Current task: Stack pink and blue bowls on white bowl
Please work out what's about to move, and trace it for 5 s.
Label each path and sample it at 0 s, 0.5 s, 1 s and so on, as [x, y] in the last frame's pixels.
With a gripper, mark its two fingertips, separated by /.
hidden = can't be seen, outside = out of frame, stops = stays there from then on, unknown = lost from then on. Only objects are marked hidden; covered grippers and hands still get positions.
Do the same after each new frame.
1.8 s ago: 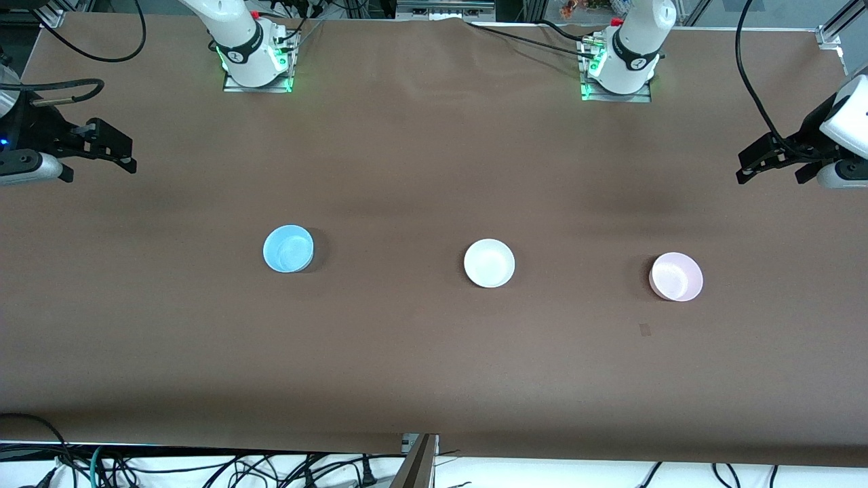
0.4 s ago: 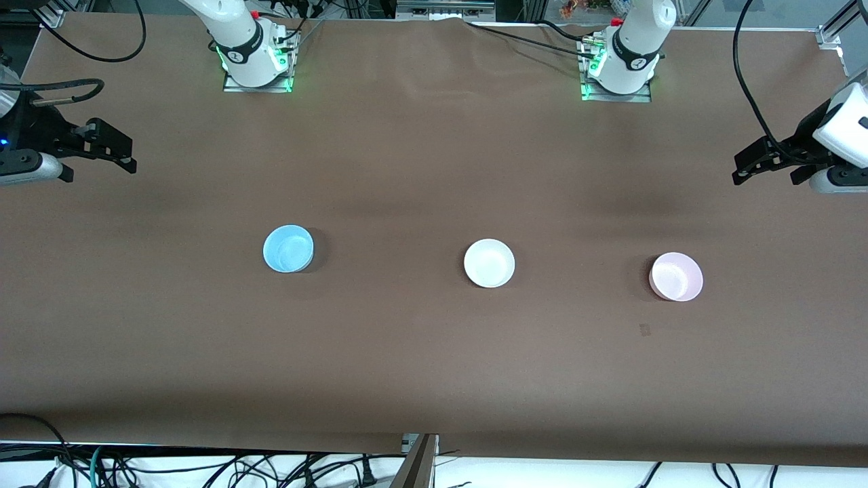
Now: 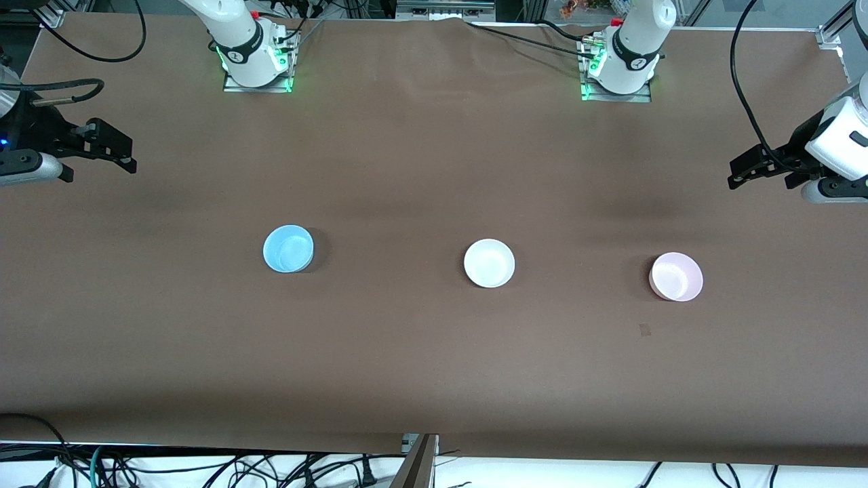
pink bowl: [675, 277] [675, 277] [675, 277] [675, 277] [676, 276] [677, 275] [678, 273] [668, 269] [610, 256] [553, 242] [525, 249]
robot's left gripper: [732, 184]/[784, 183] [731, 186]/[783, 185] [734, 212]/[783, 212] [711, 268]/[751, 272] [691, 271]/[727, 281] [684, 275]/[709, 287] [694, 280]/[695, 281] [692, 283]/[693, 283] [664, 265]/[666, 265] [575, 245]/[577, 245] [517, 250]/[519, 250]
robot's right gripper: [75, 177]/[132, 169] [75, 177]/[132, 169] [75, 177]/[132, 169] [75, 177]/[132, 169] [75, 177]/[132, 169] [75, 177]/[132, 169] [75, 177]/[132, 169] [75, 177]/[132, 169] [78, 176]/[136, 168] [101, 193]/[154, 185] [157, 221]/[201, 216]

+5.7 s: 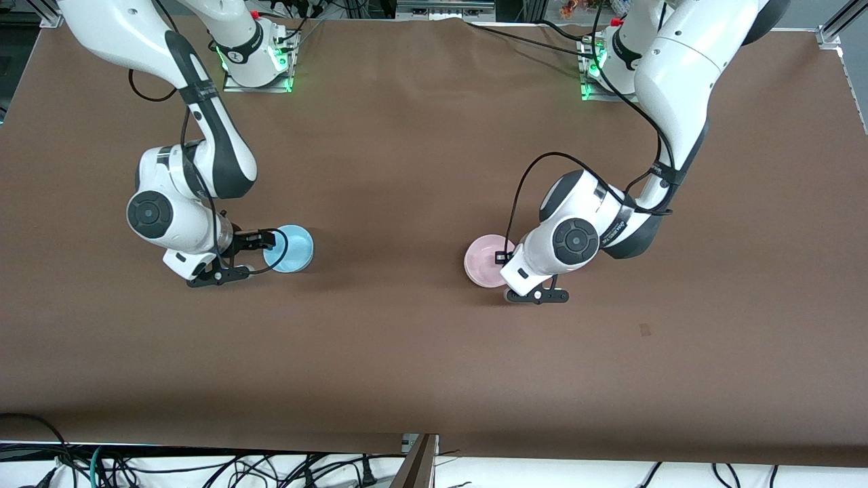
blue bowl: [287, 249] [287, 249] [287, 251] [290, 259] [324, 251] [380, 248] [443, 250] [487, 253] [481, 260] stops
robot's left gripper: [513, 261]/[514, 261] [505, 257]/[508, 257] [495, 258]/[519, 257] [533, 256]/[573, 252] [632, 215]/[681, 215] [695, 171]/[751, 174] [732, 181]/[788, 189] [726, 166]/[782, 172] stops
robot's right gripper: [231, 253]/[268, 247] [240, 257]/[275, 253] [258, 256]/[267, 255] [264, 259]/[265, 259] [293, 250]/[294, 250] [372, 223]/[373, 223] [464, 228]/[465, 229] [467, 242]/[467, 243] [459, 249]/[460, 249] [462, 248]/[463, 249] [460, 251]/[465, 253]

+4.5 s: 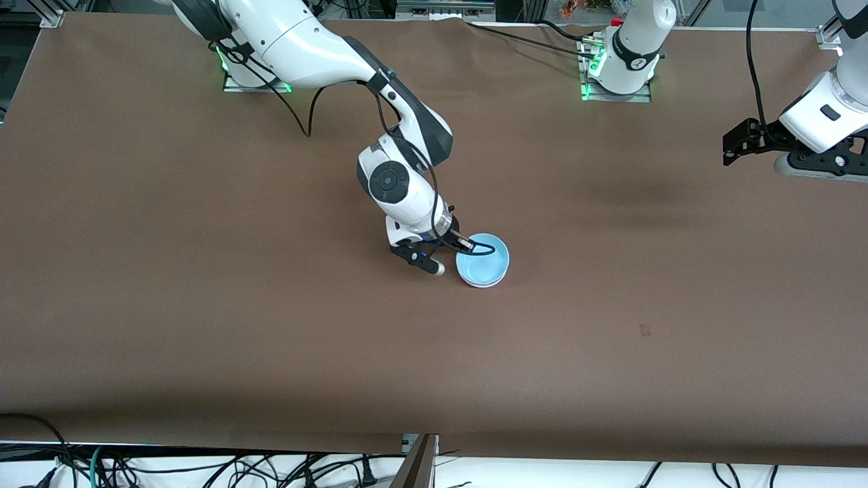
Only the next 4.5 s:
robot's right gripper: [462, 249]/[463, 249] [459, 250]/[467, 254] [446, 246]/[476, 260] [382, 229]/[422, 244] [296, 195]/[343, 204] [228, 176]/[275, 181] [199, 189]/[244, 197] [176, 185]/[223, 189] [143, 171]/[193, 170] [142, 168]/[192, 166]

